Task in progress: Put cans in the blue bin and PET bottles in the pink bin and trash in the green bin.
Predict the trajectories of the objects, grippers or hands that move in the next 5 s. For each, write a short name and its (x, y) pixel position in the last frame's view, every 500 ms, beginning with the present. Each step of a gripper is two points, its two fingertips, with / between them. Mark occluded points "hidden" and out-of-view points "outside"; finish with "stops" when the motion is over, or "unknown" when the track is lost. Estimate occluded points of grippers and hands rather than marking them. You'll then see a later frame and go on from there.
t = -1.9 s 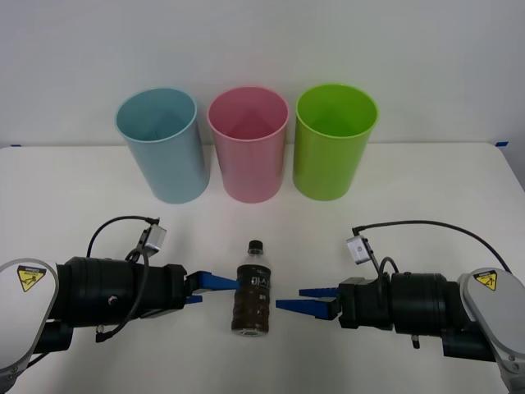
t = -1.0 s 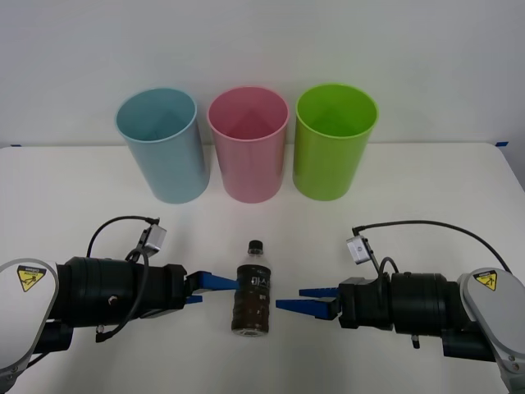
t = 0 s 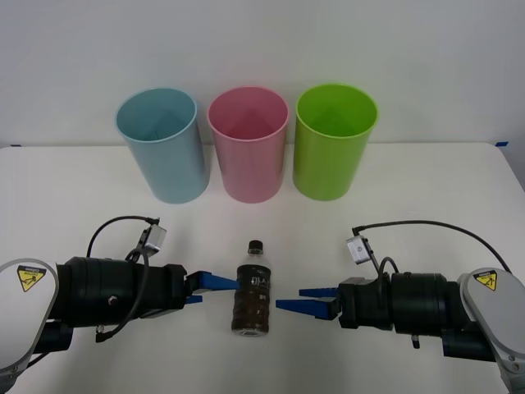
robot's left gripper: (236, 287)/(202, 298) (231, 292)/(198, 295) (214, 286)/(182, 290) (181, 280)/(153, 281) (161, 285)/(134, 278) (109, 293)/(78, 280) (93, 316)/(58, 299) (91, 339)/(58, 314) (100, 330)/(69, 307) (99, 322)/(72, 302) (98, 323)/(72, 304)

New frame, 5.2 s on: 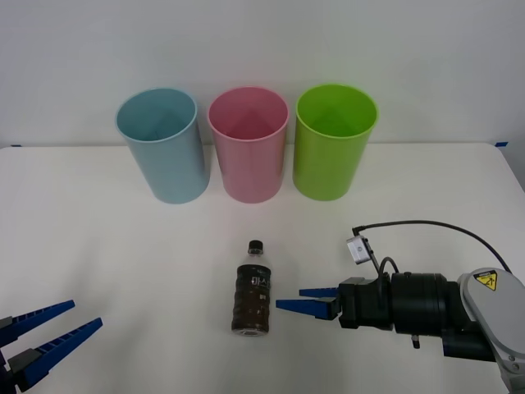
robot's right gripper: (279, 304)/(300, 294) (279, 304)/(300, 294) (279, 304)/(300, 294) (279, 304)/(300, 294) (279, 304)/(300, 294) (282, 295)/(300, 285) (279, 289)/(301, 273) (265, 291)/(295, 274) (250, 295)/(287, 276) (244, 298)/(284, 276) (241, 304)/(281, 280)

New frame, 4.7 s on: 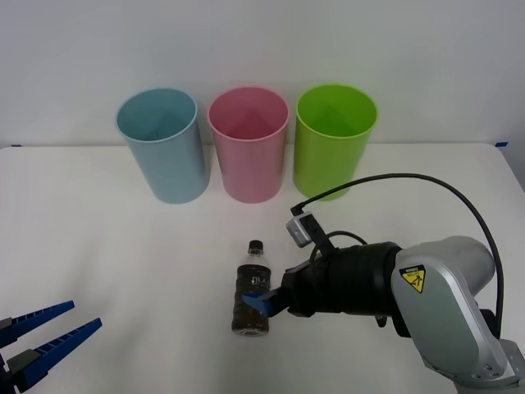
PET bottle with dark label and black cap: (252, 291) (252, 291) (252, 291) (252, 291) (252, 291) (251, 292) (249, 292) (246, 287) (237, 271) (233, 254) (234, 228)
robot's right gripper: (246, 297)/(286, 273) (237, 305)/(277, 282) (234, 310)/(275, 288) (235, 313)/(277, 292) (229, 310)/(271, 291) (228, 308)/(265, 290) (242, 298)/(250, 294) (239, 294)/(246, 289) (232, 281)/(238, 275) (225, 263)/(230, 257) (226, 242)/(231, 235)

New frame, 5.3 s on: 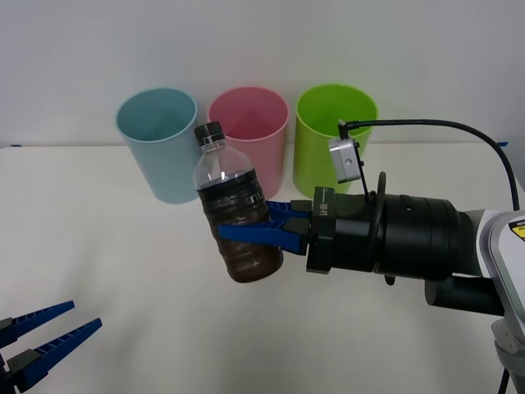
PET bottle with dark label and black cap: (235, 208) (225, 138) (232, 69) (234, 39) (229, 34) (224, 29) (233, 36) (238, 49) (239, 57) (241, 65) (244, 84)
robot's right gripper: (227, 220)/(231, 214) (207, 153)/(213, 147) (222, 84)/(231, 79) (216, 47)/(226, 43) (193, 25)/(203, 22) (210, 35)/(220, 31) (222, 42)/(231, 38) (228, 57)/(236, 53) (231, 65)/(239, 61) (232, 68)/(240, 64) (220, 71)/(259, 52)

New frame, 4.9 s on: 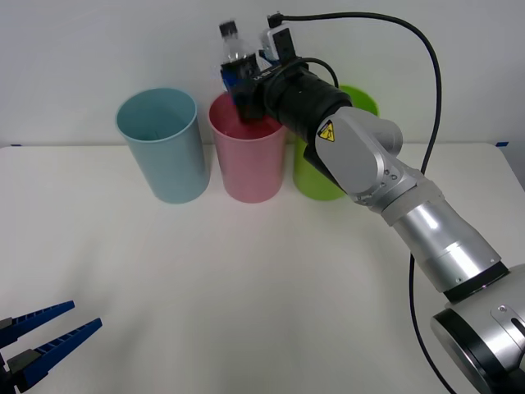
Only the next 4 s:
PET bottle with dark label and black cap: (244, 76) (245, 104) (247, 132) (249, 150) stops
robot's right gripper: (225, 69)/(253, 55) (217, 72)/(262, 49) (213, 68)/(258, 46) (218, 61)/(261, 37) (269, 131)/(300, 93) (321, 209)/(341, 166) (335, 269)/(352, 225) (361, 318)/(369, 264) (373, 328)/(379, 272)

